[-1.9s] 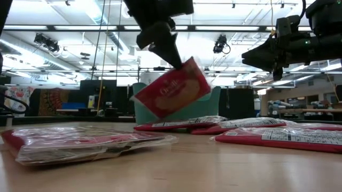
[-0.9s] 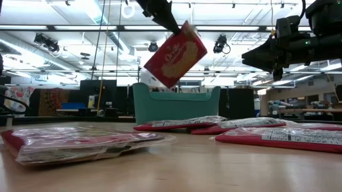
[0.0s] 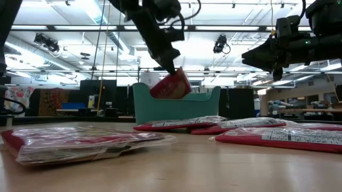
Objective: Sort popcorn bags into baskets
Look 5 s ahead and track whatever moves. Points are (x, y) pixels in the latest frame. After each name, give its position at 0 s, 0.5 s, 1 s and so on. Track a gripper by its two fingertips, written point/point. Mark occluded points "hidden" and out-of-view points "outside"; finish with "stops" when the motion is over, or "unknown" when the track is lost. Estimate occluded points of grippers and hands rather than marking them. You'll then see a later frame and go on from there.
red popcorn bag: (83, 144) (83, 144) (83, 144) (83, 144) (83, 144) (103, 133) (107, 130) (107, 130) (107, 130) (112, 126) (123, 96)
robot's left gripper: (175, 74)/(175, 74) (184, 72)/(186, 74) (168, 63)/(158, 60) (118, 75)/(95, 71) (61, 124)/(19, 128) (96, 130)/(79, 136) (101, 112)/(89, 117) (101, 108)/(87, 119) (101, 123)/(88, 136) (94, 134)/(92, 136) (96, 105)/(96, 105)

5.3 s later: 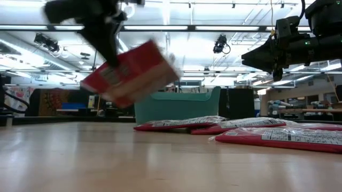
red popcorn bag: (130, 74) (171, 54) (175, 74) hidden hidden hidden hidden hidden hidden hidden hidden
red popcorn bag: (180, 124) (180, 124) (180, 124) (180, 124) (180, 124) (180, 124) (179, 124) (176, 124) (170, 115) (176, 71) (175, 77)
robot's left gripper: (116, 68)/(116, 68) (167, 44)/(167, 44) (167, 71)/(167, 71) (166, 87)/(167, 89) (186, 89)/(183, 90) (198, 99)/(192, 110) (188, 115)/(183, 132) (180, 125)/(178, 132) (172, 122)/(172, 122) (179, 62)/(179, 62) (180, 69)/(180, 69)

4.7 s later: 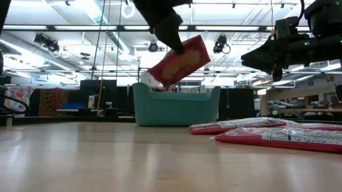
red popcorn bag: (180, 61) (173, 87) (174, 100) stops
red popcorn bag: (239, 126) (239, 126) (239, 126) (239, 126) (239, 126) (238, 126) (210, 127) (183, 128) (182, 128) (180, 127) (173, 120)
robot's left gripper: (182, 53)/(183, 53) (176, 81)/(176, 81) (182, 80)/(184, 83) (220, 89)/(222, 88) (198, 123)/(199, 129) (190, 116)/(190, 120) (192, 132)/(194, 137) (180, 106)/(182, 108) (195, 119)/(200, 130) (183, 130)/(184, 137) (171, 127)/(171, 128)

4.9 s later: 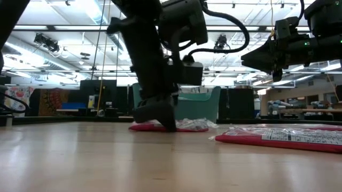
red popcorn bag: (173, 126) (175, 97) (184, 68) (178, 71) (174, 85) (172, 95) (172, 95) (172, 95) (172, 95) (172, 95) hidden
red popcorn bag: (302, 129) (302, 129) (302, 129) (302, 129) (302, 129) (302, 129) (302, 129) (273, 129) (237, 129) (215, 129) (215, 129)
robot's left gripper: (172, 133)/(172, 133) (183, 74)/(183, 74) (188, 48)/(188, 48) (184, 51)/(184, 51) (173, 78)/(173, 80) (200, 75)/(199, 74) (245, 95)/(249, 95) (248, 129)/(253, 131) (186, 124)/(187, 125) (188, 98)/(187, 99) (192, 122)/(189, 136)

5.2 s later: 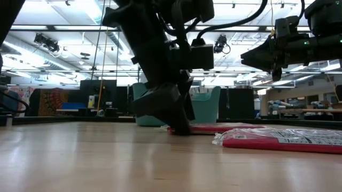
red popcorn bag: (215, 129) (210, 97) (206, 65) (199, 53) (186, 70) (174, 87) (171, 90) stops
red popcorn bag: (287, 141) (287, 141) (287, 141) (287, 141) (287, 141) (287, 141) (287, 141) (287, 141) (287, 141) (287, 141) (244, 137)
robot's left gripper: (190, 122)/(186, 138) (182, 132)/(181, 134) (188, 77)/(188, 78) (177, 42)/(177, 42) (163, 73)/(163, 73) (161, 74)/(164, 76) (195, 49)/(195, 43) (229, 44)/(229, 35) (247, 85)/(253, 75) (263, 86)/(280, 78) (215, 141)/(225, 145)

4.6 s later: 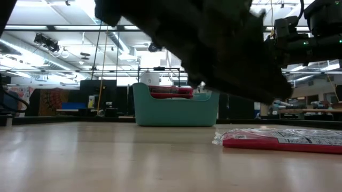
red popcorn bag: (287, 141) (233, 136) (178, 131) (167, 129) (167, 128) (170, 119) (175, 103) (180, 87) (183, 60) (182, 57) (176, 73)
robot's left gripper: (270, 97)/(289, 92) (193, 138)/(200, 143) (159, 102)/(160, 107) (155, 117)/(151, 132) (151, 130)/(146, 140) (147, 127)/(147, 127) (160, 87)/(160, 87) (164, 73)/(164, 73) (168, 39)/(168, 39) (170, 40)/(170, 40) (163, 54)/(163, 54)

